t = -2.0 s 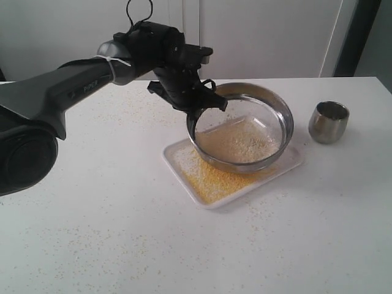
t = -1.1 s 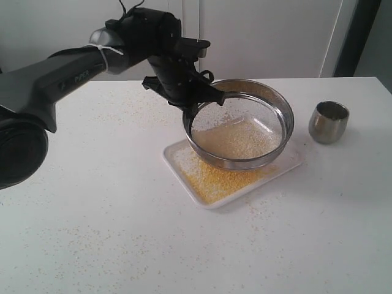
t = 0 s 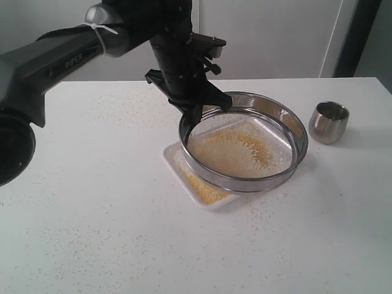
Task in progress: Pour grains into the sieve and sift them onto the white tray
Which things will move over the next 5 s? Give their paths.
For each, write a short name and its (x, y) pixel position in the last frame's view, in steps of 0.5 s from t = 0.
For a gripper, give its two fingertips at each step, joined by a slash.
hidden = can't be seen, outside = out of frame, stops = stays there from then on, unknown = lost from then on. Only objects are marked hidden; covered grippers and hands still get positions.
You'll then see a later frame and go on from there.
round metal sieve: (243, 142) (219, 156) (185, 164) (140, 162) (110, 164) (102, 161) (104, 167) (104, 167) (103, 166) (102, 166) (100, 168)
robot's left gripper: (199, 112)/(204, 113) (184, 124)/(190, 125) (140, 129)/(146, 129) (91, 134)/(97, 134) (54, 149)/(60, 147) (46, 150)/(52, 148) (49, 159)/(55, 157) (49, 160)/(55, 158) (49, 158)/(54, 156) (45, 159)/(57, 154) (39, 160)/(62, 151)

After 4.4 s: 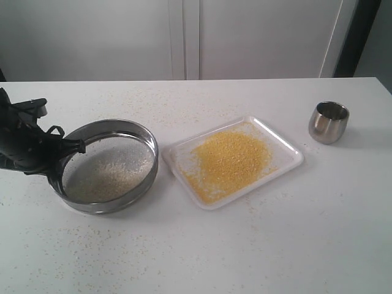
robot's left gripper: (48, 158)/(54, 156) (39, 160)/(62, 151) (32, 141)/(57, 132) (30, 122)/(32, 122) (19, 131)/(22, 131) (6, 132)/(9, 132) (5, 132)/(9, 132) (5, 132)/(8, 132) outside/(2, 128) outside outside

